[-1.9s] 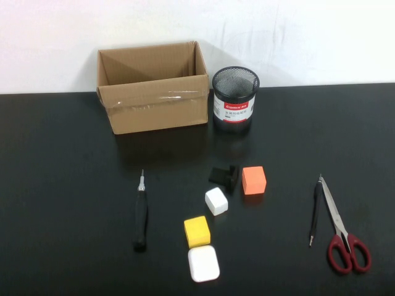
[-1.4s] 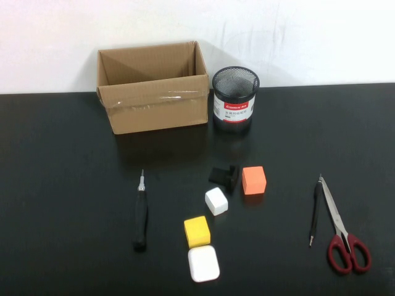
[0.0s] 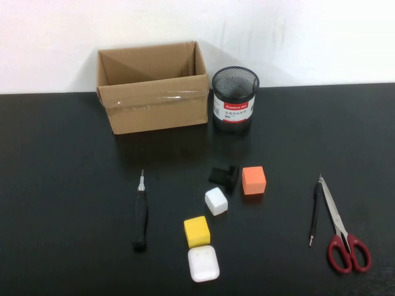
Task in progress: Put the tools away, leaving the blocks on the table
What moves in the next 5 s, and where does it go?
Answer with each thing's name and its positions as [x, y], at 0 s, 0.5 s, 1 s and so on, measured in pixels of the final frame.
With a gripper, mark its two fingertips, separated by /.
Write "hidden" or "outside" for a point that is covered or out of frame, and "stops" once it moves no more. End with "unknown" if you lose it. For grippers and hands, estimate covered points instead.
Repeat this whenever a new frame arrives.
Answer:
red-handled scissors: [343, 234] [343, 234] [343, 234] [343, 234] [343, 234] [318, 175] [272, 76] [186, 35] hidden hidden hidden
thin black flexible screwdriver shaft: [315, 210] [315, 210] [315, 210] [315, 210] [315, 210] [305, 212] [294, 213] stops
robot's right gripper: outside outside outside [337, 215]/[357, 210] [328, 226]/[345, 222] [342, 191]/[347, 191] [277, 52]/[281, 50] [170, 6]/[173, 3] [154, 34]/[162, 24] [169, 17]/[179, 6] [296, 3]/outside

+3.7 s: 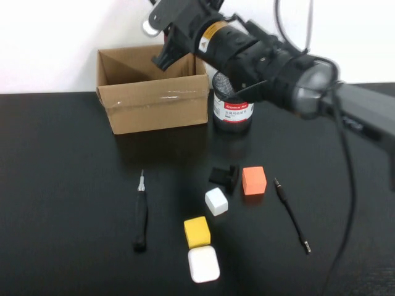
thin black flexible screwdriver shaft: [291, 213] [291, 213] [291, 213] [291, 213] [291, 213] [291, 213] [292, 213] [293, 213] [289, 99] [262, 57] [237, 46]
robot's right gripper: [158, 14]/[161, 11] [155, 29]/[164, 18] [206, 27]/[218, 16] [311, 29]/[328, 25] [295, 167]/[309, 165] [289, 186]/[302, 184] [276, 185]/[287, 182] [281, 172]/[283, 171] [285, 49]/[288, 48] outside outside

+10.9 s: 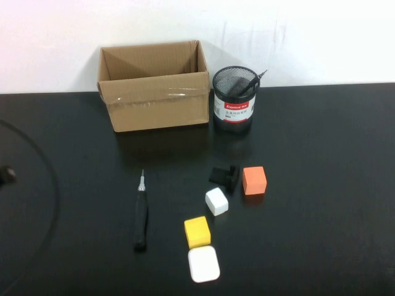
black-handled screwdriver: [141, 215] [141, 215] [141, 214] [150, 200] [178, 150] [215, 63] [233, 48] [234, 67] [235, 81] stops
robot's left gripper: outside [79, 178]/[79, 178] [119, 185]/[143, 187] [134, 202]/[149, 203] [187, 136]/[195, 139] [210, 18]/[220, 21] [246, 26]/[256, 30] [247, 33]/[261, 39] outside [111, 23]/[111, 23] [41, 216]/[41, 216]

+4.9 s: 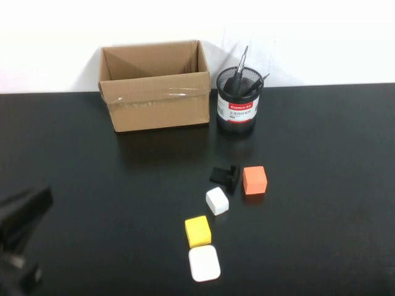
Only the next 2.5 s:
robot's left gripper: [43, 198]/[43, 198] [40, 257]/[40, 257] [24, 256]/[25, 256] outside outside outside

